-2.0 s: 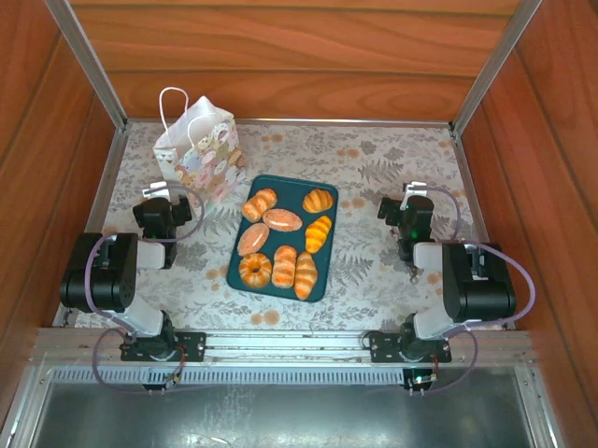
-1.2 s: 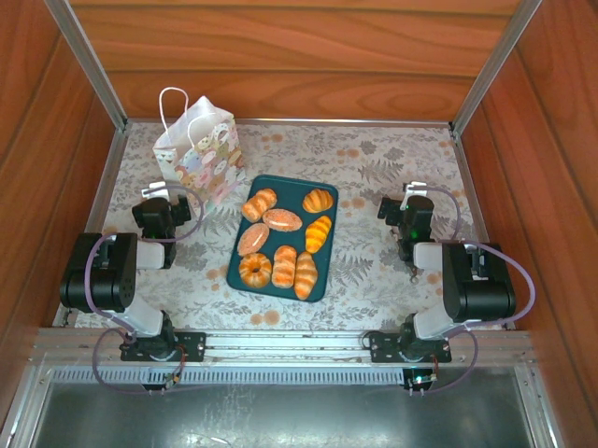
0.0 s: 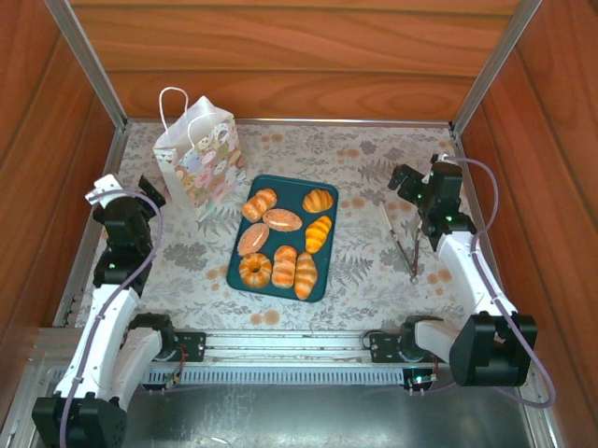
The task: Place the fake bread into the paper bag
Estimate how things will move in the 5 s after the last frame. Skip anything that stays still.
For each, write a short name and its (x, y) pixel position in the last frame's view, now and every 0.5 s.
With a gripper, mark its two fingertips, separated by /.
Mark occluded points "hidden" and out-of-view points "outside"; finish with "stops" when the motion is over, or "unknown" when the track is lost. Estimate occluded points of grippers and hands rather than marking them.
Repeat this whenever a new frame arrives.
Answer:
printed paper bag: (200, 158) (200, 158) (200, 158) (200, 158) (200, 158) (202, 160) (204, 162) (206, 159) (201, 161) (202, 165) (202, 170)
robot's left gripper: (111, 196)/(143, 178) (112, 145)/(147, 127) (125, 101)/(157, 86) (140, 101)/(167, 89) (158, 98)/(167, 93) (166, 97)/(167, 97) (162, 108)/(162, 107) (150, 115)/(150, 115) (143, 121)/(143, 121) (142, 129)/(143, 129) (146, 133)/(146, 133)
robot's right gripper: (396, 169)/(423, 185) (358, 181)/(380, 192) (285, 140)/(307, 151) (221, 135)/(242, 146) (204, 123)/(222, 136) (197, 114)/(212, 127) (212, 119)/(212, 119) (226, 115)/(226, 115) (229, 120)/(229, 120) (232, 126)/(232, 126) (229, 120)/(237, 130)

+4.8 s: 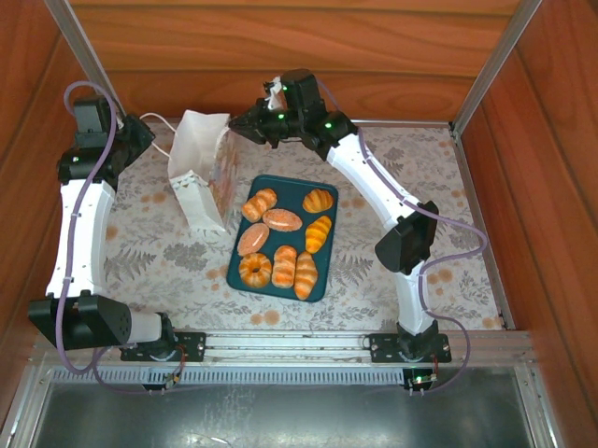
robot's left gripper: (144, 131)/(145, 130) (145, 135)/(147, 133) (133, 143)/(159, 118) (132, 136)/(158, 111) (131, 132)/(157, 107) (131, 131)/(157, 106) (131, 131)/(156, 106) (132, 131)/(156, 105) (134, 137)/(159, 111) stops
robot's right gripper: (231, 124)/(234, 127) (233, 120)/(247, 134) (340, 167)/(369, 182) (402, 223)/(426, 249) (407, 235)/(421, 265) (399, 233)/(410, 262) (415, 234)/(424, 264) (398, 236)/(405, 265) (391, 225)/(413, 249) (387, 241)/(415, 255) (380, 246)/(404, 255)

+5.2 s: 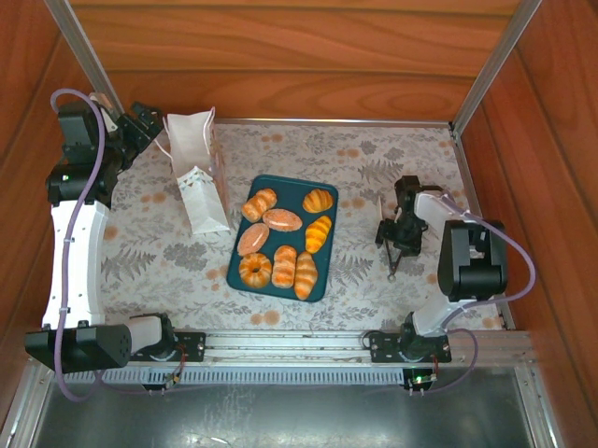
metal tongs with white tips: (397, 238) (392, 236) (388, 222) (368, 201) (350, 196) (342, 200) (339, 210) (332, 223) (326, 234) stops
robot's left gripper: (136, 138)/(159, 111) (136, 138)/(159, 111) (135, 137)/(159, 110) (133, 133)/(157, 107) (121, 140)/(151, 116) (127, 139)/(155, 122) stops
robot's right gripper: (379, 247)/(403, 254) (382, 249)/(400, 254) (382, 234)/(388, 236) (359, 214)/(371, 217) (341, 209)/(353, 209) (340, 215)/(353, 215) (333, 231)/(346, 231) (329, 247)/(343, 248) (322, 248)/(337, 249) (320, 253)/(334, 253) (325, 251)/(333, 252)

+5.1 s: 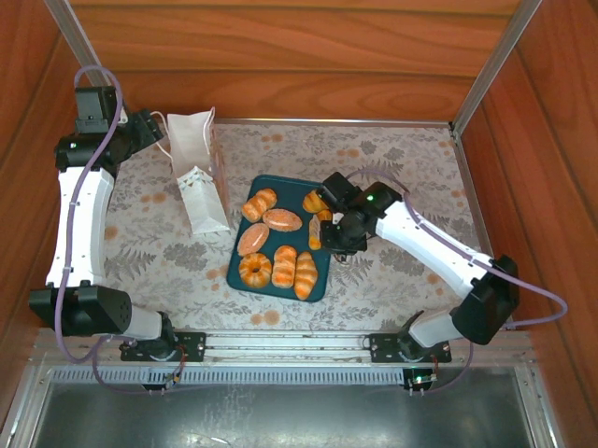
metal tongs with white tips: (327, 236) (309, 188) (254, 137) (217, 133) (214, 153) (213, 157) (227, 138) (301, 192) (331, 257) (322, 269) (319, 274)
yellow striped croissant bread: (320, 230) (293, 173) (229, 114) (188, 110) (185, 128) hidden (202, 166) stops
robot's left gripper: (131, 137)/(156, 124) (141, 129)/(154, 122) (150, 123)/(150, 123) (150, 122)/(150, 122) (150, 121)/(150, 121) (150, 123)/(150, 123) (150, 129)/(150, 129) stops
robot's right gripper: (326, 250)/(335, 251) (310, 205)/(317, 206) (259, 157)/(266, 156) (225, 156)/(231, 154) (222, 170)/(229, 167) (219, 175)/(232, 168) (233, 164)/(244, 159) (302, 213)/(314, 211) (329, 273)/(341, 272) (322, 287)/(336, 286) (320, 293)/(334, 292)

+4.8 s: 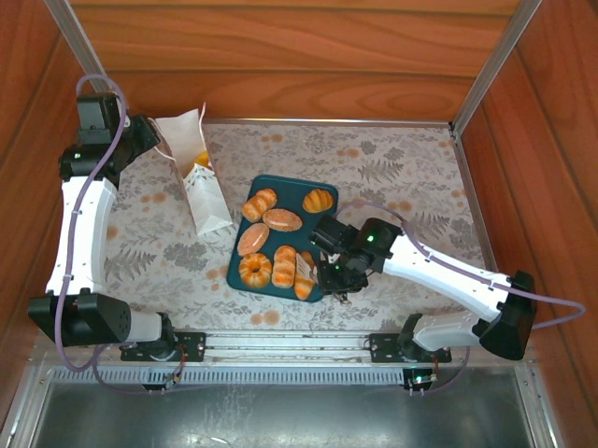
metal tongs with white tips: (320, 273) (317, 275) (320, 277) (325, 262) (269, 179) (215, 130) (205, 125) (210, 143) (212, 149) (207, 140) (249, 132)
long striped bread roll: (306, 275) (306, 275) (307, 275) (311, 260) (240, 165) (181, 111) (175, 106) (181, 129) hidden hidden hidden
robot's right gripper: (321, 291)/(336, 290) (317, 295)/(332, 294) (322, 295)/(332, 295) (327, 276)/(335, 276) (277, 197)/(285, 196) (217, 150)/(224, 147) (212, 146)/(220, 143) (219, 166)/(226, 162) (219, 172)/(232, 164) (218, 164)/(230, 158) (257, 161)/(270, 155)

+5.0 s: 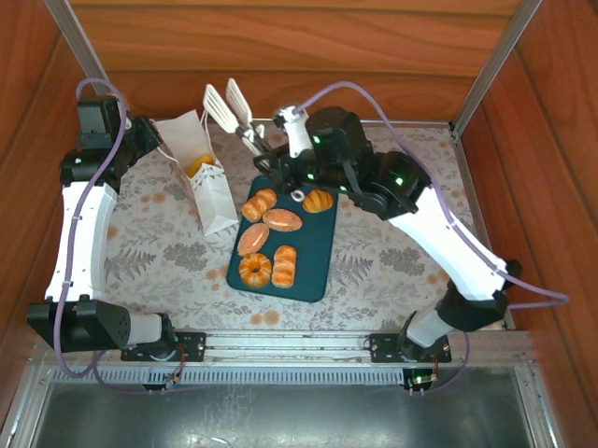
metal tongs with white tips: (249, 132) (294, 189) (313, 238) (302, 254) (295, 262) (294, 265) (297, 251) (272, 190) (218, 133) (199, 132) (204, 134)
short ridged bread loaf: (284, 267) (284, 267) (284, 267) (284, 267) (284, 267) (284, 267) (285, 249) (250, 178) (189, 116) (178, 117) (186, 121)
robot's right gripper: (256, 160)/(269, 154) (298, 211)/(310, 209) (313, 258)/(324, 258) (299, 276)/(315, 275) (294, 278)/(310, 278) (293, 280)/(306, 280) (305, 274)/(314, 275) (278, 210)/(286, 209) (222, 157)/(231, 153) (212, 156)/(221, 152) (214, 162)/(223, 158)

